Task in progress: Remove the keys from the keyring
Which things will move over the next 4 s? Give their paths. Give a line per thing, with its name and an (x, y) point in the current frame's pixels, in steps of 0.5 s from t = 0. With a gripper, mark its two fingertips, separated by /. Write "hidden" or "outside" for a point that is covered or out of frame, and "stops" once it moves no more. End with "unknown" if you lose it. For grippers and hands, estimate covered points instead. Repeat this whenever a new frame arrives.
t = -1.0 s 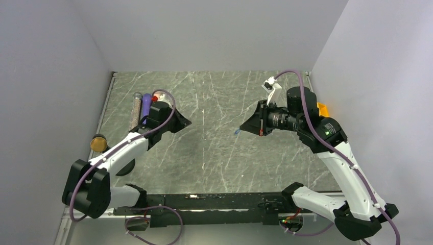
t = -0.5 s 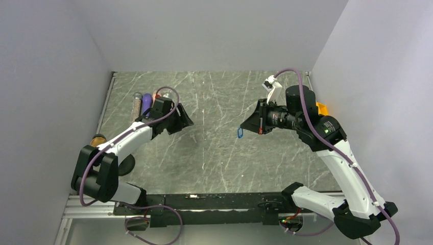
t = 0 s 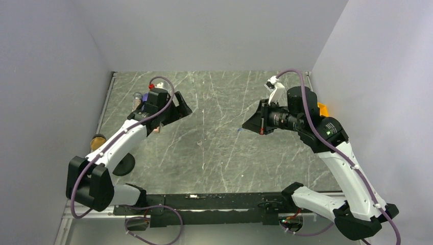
blue key tag with keyring: (239, 129) (242, 134) (237, 126) (232, 110) (229, 121) stops
robot's left gripper: (174, 119)/(191, 112) (178, 109)/(194, 103) (176, 105)/(192, 102) (170, 102)/(188, 101) (171, 102)/(188, 101) (172, 102)/(190, 101) (173, 98)/(192, 100) (180, 97)/(198, 100) (185, 94)/(202, 97)
robot's right gripper: (243, 125)/(243, 125) (245, 128)/(245, 128) (238, 121)/(238, 121) (234, 105)/(234, 105) (226, 101)/(233, 104) (229, 102)/(240, 107) (242, 112)/(256, 115) (270, 126)/(285, 129) (275, 134)/(291, 139)

